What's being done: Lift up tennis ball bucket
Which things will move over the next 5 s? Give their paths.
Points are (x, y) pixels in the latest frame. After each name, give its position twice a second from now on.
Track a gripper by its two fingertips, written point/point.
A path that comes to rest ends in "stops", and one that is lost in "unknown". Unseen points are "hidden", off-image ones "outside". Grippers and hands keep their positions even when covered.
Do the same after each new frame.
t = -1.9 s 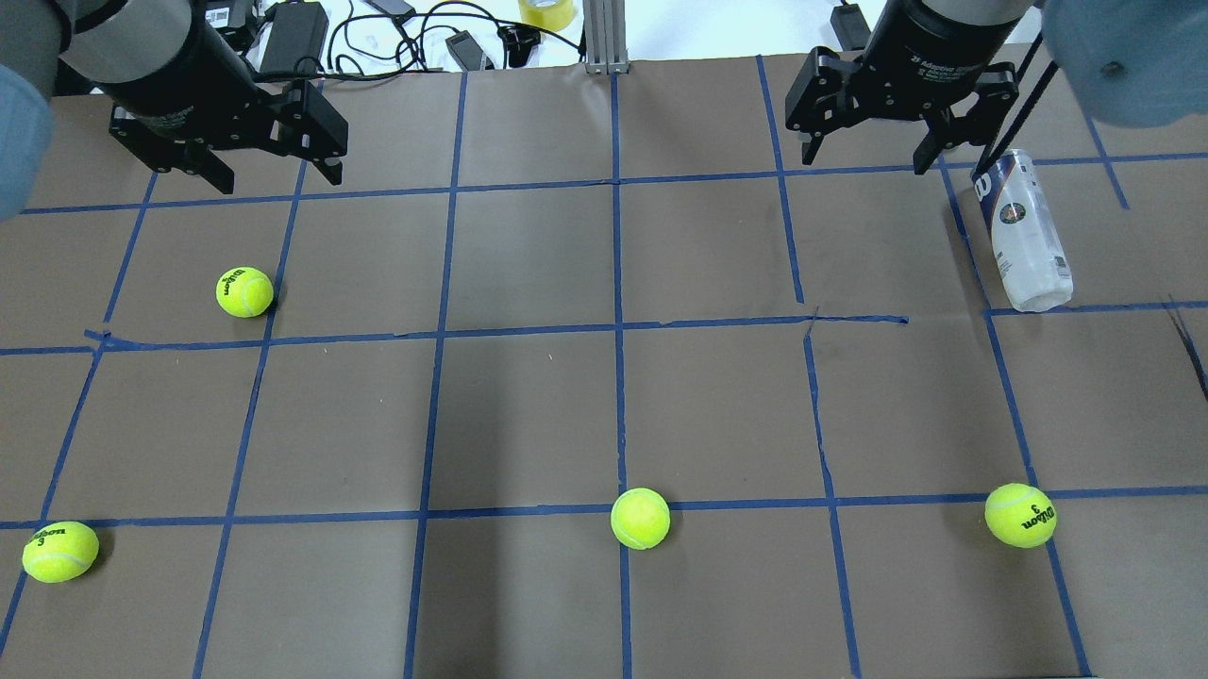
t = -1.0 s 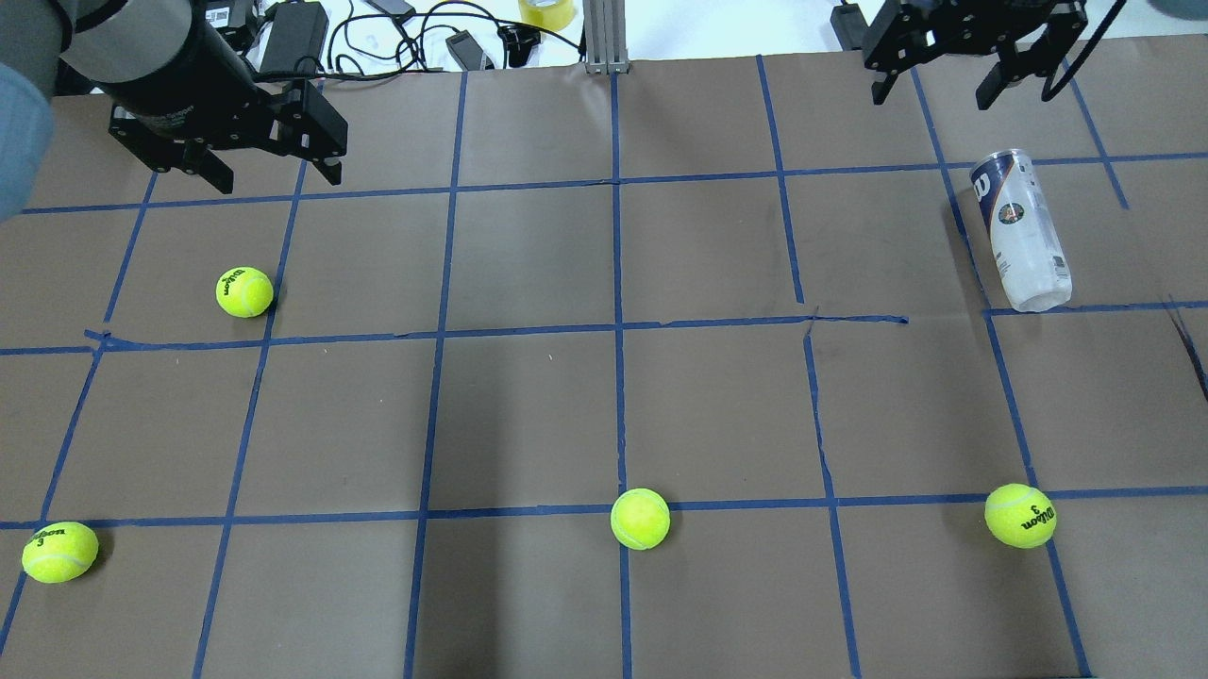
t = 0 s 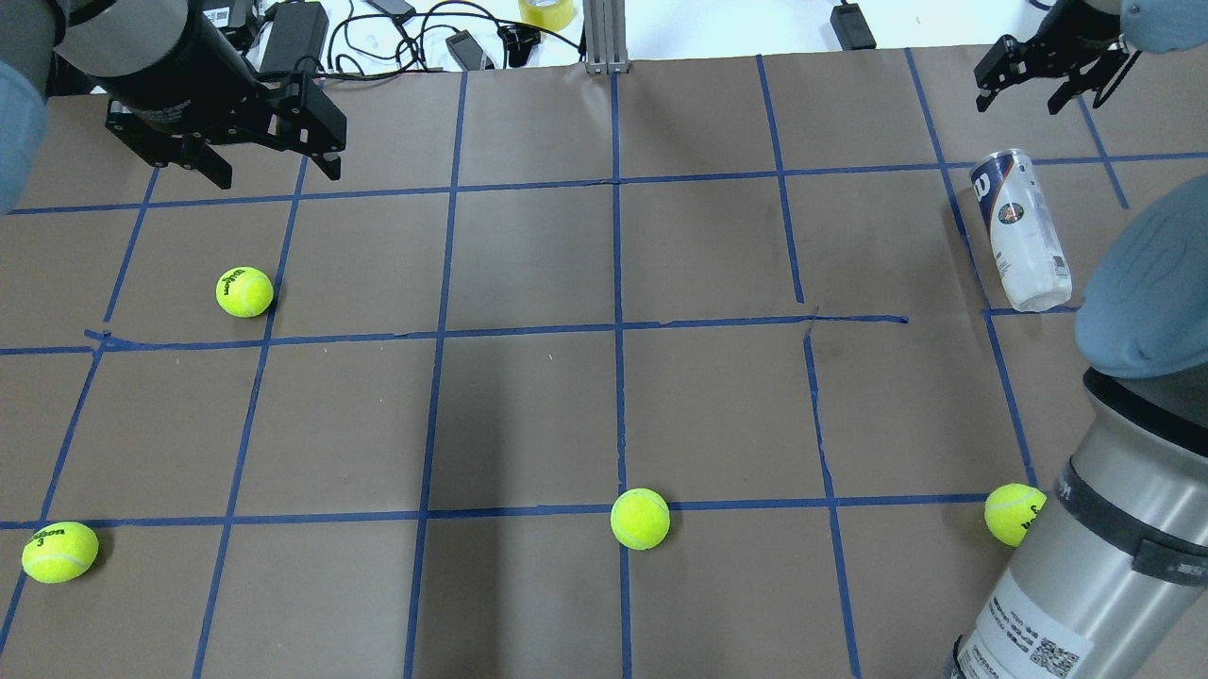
white tennis ball can: (1021, 230) (1021, 230) (1021, 230) (1021, 230) (1021, 223) (1021, 193) (948, 186) (859, 189) (777, 204) (714, 224) (651, 243)
robot's left gripper: (233, 182)/(332, 171) (242, 184)/(341, 174) (267, 185)/(363, 174) (250, 184)/(348, 181) stops
robot's right gripper: (985, 104)/(1052, 107) (970, 147)/(1032, 151) (970, 170)/(1032, 173) (969, 182)/(1031, 184) (974, 175)/(1024, 174) (964, 141)/(1013, 136) (881, 145)/(924, 124) (761, 174)/(794, 138) (668, 203)/(690, 158) (600, 245)/(609, 198) (562, 271)/(568, 223)

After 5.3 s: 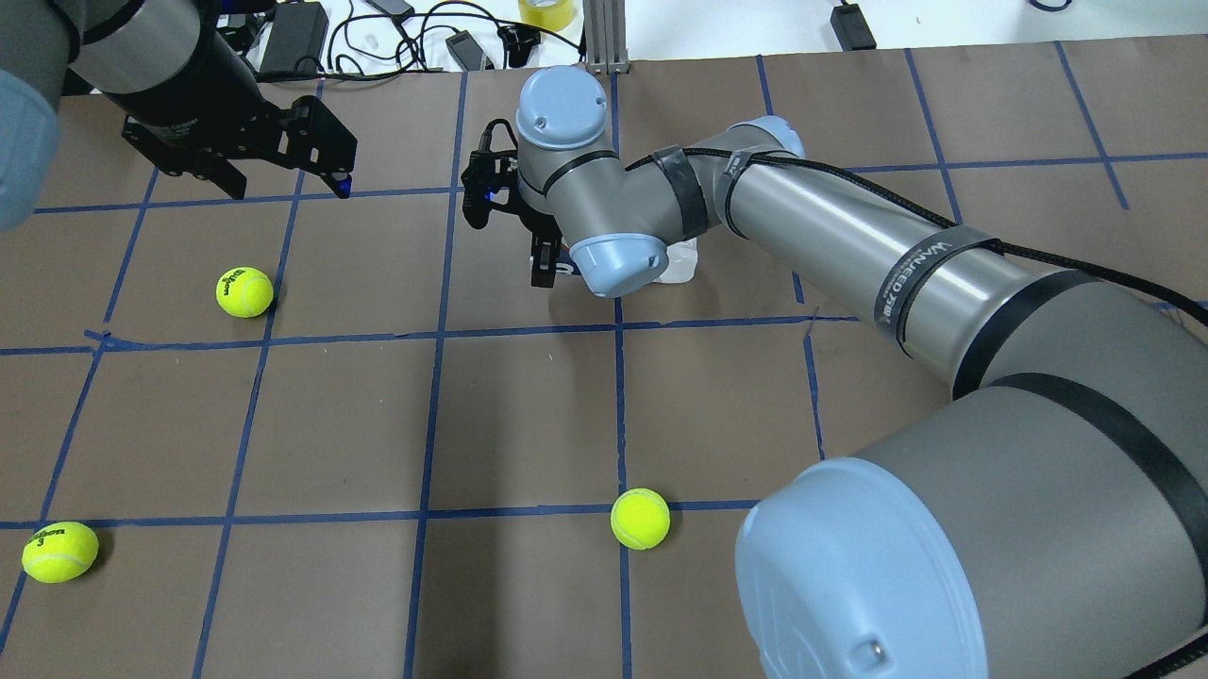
white tennis ball can: (615, 255) (604, 258) stops
robot's left gripper: (248, 192)/(343, 189) (246, 191)/(342, 188) (249, 193)/(344, 189) (255, 200)/(349, 196) (272, 218)/(363, 213) (320, 227)/(401, 221) (410, 233)/(472, 223) (465, 243)/(514, 224) (516, 260)/(553, 230) (531, 265)/(564, 231) (538, 261)/(565, 232)
robot's right gripper: (545, 274)/(550, 226) (524, 283)/(531, 223) (545, 266)/(559, 208) (638, 213)/(665, 158) (707, 182)/(756, 133) (737, 165)/(818, 137) (771, 171)/(870, 163) (796, 167)/(898, 152) (826, 174)/(929, 160) stops

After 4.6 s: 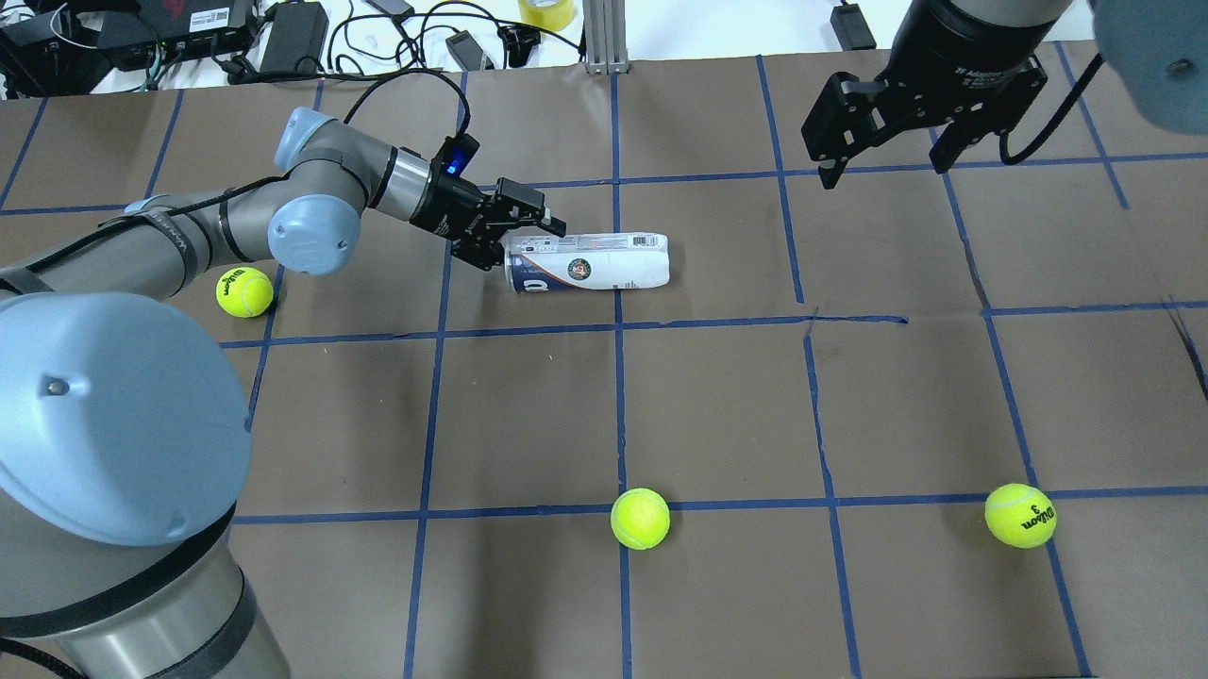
white tennis ball can: (587, 262) (597, 259) (591, 243) (572, 208) (541, 176) (520, 192) (522, 214) (525, 217) (526, 208) stops
robot's left gripper: (532, 264)/(564, 231) (541, 257)/(564, 232) (554, 223)/(556, 220) (556, 155)/(559, 151) (539, 142)/(544, 140) (532, 167)/(537, 167) (539, 194)/(544, 195) (528, 187)/(571, 191) (470, 142)/(557, 148) (381, 183)/(485, 186) (316, 204)/(419, 203)

